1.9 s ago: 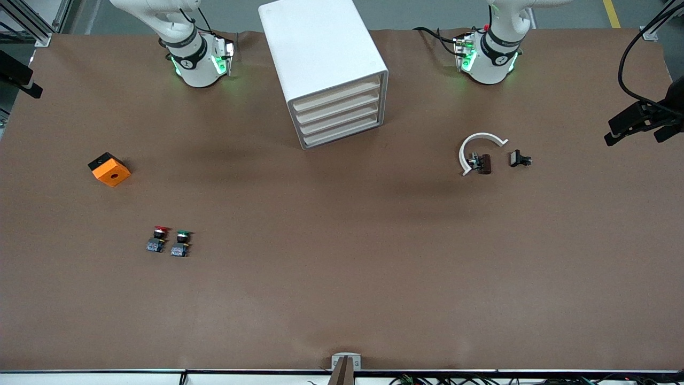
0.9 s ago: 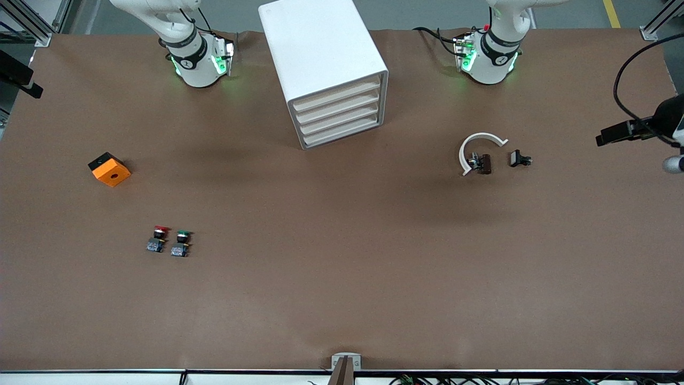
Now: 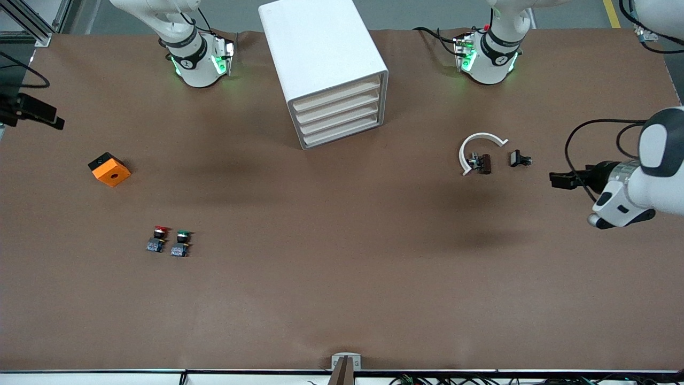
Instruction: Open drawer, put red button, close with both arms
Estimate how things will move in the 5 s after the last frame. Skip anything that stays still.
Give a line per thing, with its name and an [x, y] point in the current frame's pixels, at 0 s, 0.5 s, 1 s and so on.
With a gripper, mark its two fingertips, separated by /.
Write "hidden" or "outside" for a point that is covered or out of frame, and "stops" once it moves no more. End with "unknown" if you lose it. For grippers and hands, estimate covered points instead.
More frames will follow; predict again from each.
robot's left gripper: [551, 176]/[585, 169] [524, 192]/[553, 177] [487, 200]/[510, 177] [445, 200]/[456, 171] [418, 182]/[425, 154] [399, 153]/[405, 131] [389, 129]/[393, 116] [374, 117]/[377, 107] [367, 120]/[369, 110] [362, 117]/[364, 107] [362, 108]/[363, 99]
robot's right gripper: [18, 122]/[61, 125] [42, 147]/[82, 150] [44, 191]/[82, 195] [79, 231]/[110, 240] [104, 248]/[130, 259] [120, 250]/[145, 260] [132, 248]/[157, 258] [136, 244]/[161, 254] [139, 243]/[164, 252] [140, 242]/[163, 251] [143, 239]/[166, 247]

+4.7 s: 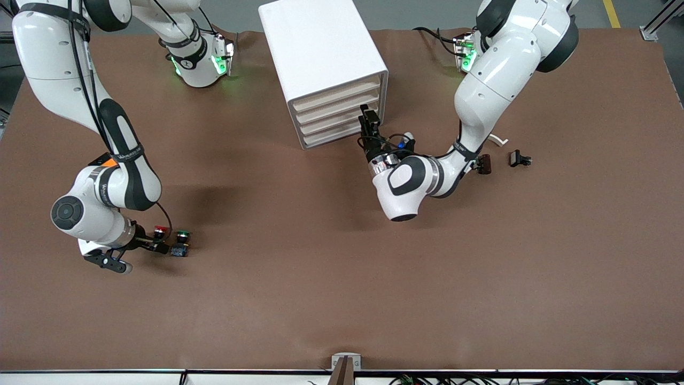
red push button: [157, 238] [157, 238] [156, 238] [145, 236] [137, 220] [111, 183] [148, 173] [189, 167] [220, 165] [283, 151] [323, 149]
white drawer: [326, 73] [326, 73] [326, 73] [326, 73] [326, 73] [329, 80] [336, 95] [343, 110] [348, 122] [350, 127] [351, 129]
robot's left gripper: [361, 115]/[362, 105] [361, 102]/[363, 93] [359, 96]/[360, 87] [360, 92]/[360, 90] [360, 92]/[360, 90] [362, 98]/[362, 96] [370, 114]/[370, 113] [377, 129]/[377, 128] [384, 141]/[384, 139] [388, 146]/[388, 144] [387, 157]/[388, 148]
robot's right gripper: [141, 241]/[164, 250] [145, 240]/[164, 247] [150, 242]/[160, 245] [138, 240]/[149, 244] [132, 226]/[144, 231] [106, 187]/[118, 193] [134, 174]/[146, 182] [180, 169]/[191, 179] [209, 167]/[219, 178] [270, 152]/[279, 164] [314, 149]/[321, 161]

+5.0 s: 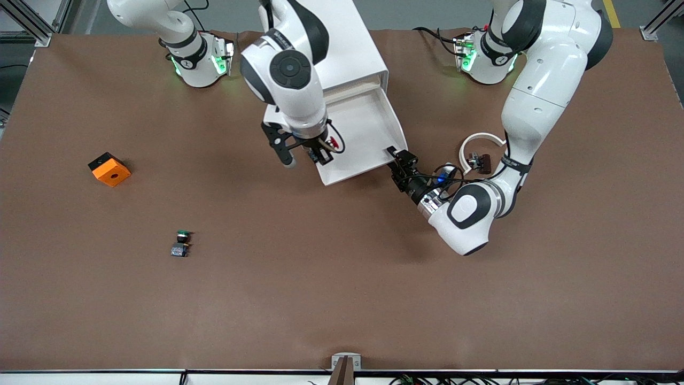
red push button: [326, 149] [355, 135] [365, 133] [371, 139] stops
robot's left gripper: [387, 158]/[389, 148] [388, 168]/[393, 148] [393, 179]/[400, 157] [409, 189]/[419, 163] [418, 220]/[433, 195] [417, 241]/[434, 217] [421, 242]/[441, 220] [411, 237]/[433, 218] [394, 227]/[419, 210] [379, 209]/[406, 195] [365, 185]/[392, 175]
robot's right gripper: [317, 149]/[324, 160] [345, 135]/[352, 146] [355, 134]/[362, 144] [361, 140]/[368, 150] [363, 138]/[370, 148] [357, 131]/[375, 152] [321, 137]/[346, 158] [243, 154]/[274, 174] [133, 164]/[171, 175] [66, 164]/[106, 165] [50, 165]/[90, 164]

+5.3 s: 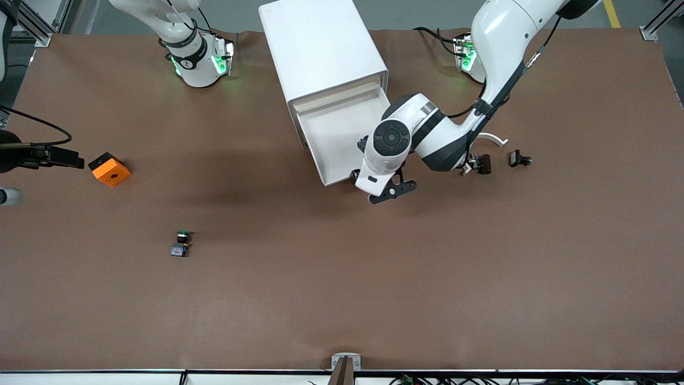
white drawer: [351, 129] [344, 117] [338, 104] [333, 92] [330, 83] [328, 78] [327, 76] stops
robot's left gripper: [360, 179]/[388, 169] [352, 167]/[380, 157] [346, 153]/[373, 143] [340, 145]/[367, 135] [334, 137]/[361, 127] [330, 132]/[356, 120] [328, 128]/[352, 115] [327, 128]/[352, 115] [325, 126]/[350, 112] [326, 129]/[350, 115] [351, 175]/[374, 156]
robot's right gripper: [39, 164]/[81, 163] [16, 141]/[62, 141] outside/[39, 130] [10, 108]/[55, 109] outside/[46, 100] outside/[45, 98] outside/[38, 96] outside/[37, 96] outside/[43, 97] outside/[44, 94] outside/[46, 92]

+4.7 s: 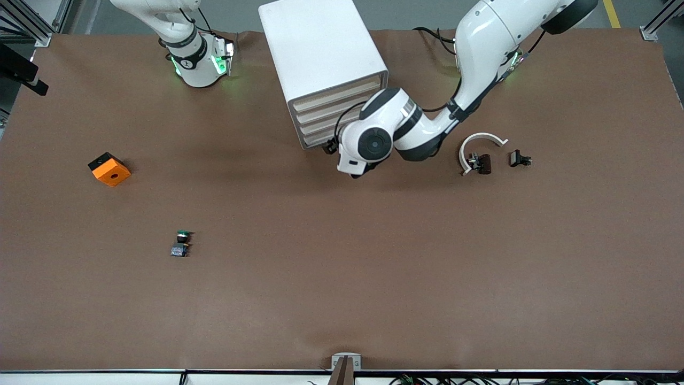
robot's left gripper: [331, 143]/[354, 127] [369, 191]/[392, 171] [432, 224]/[455, 201] [486, 207]/[516, 189] [525, 176]/[562, 165] [565, 134]/[602, 129] [568, 132]/[605, 128] [578, 141]/[619, 138] [591, 148]/[634, 145] stops

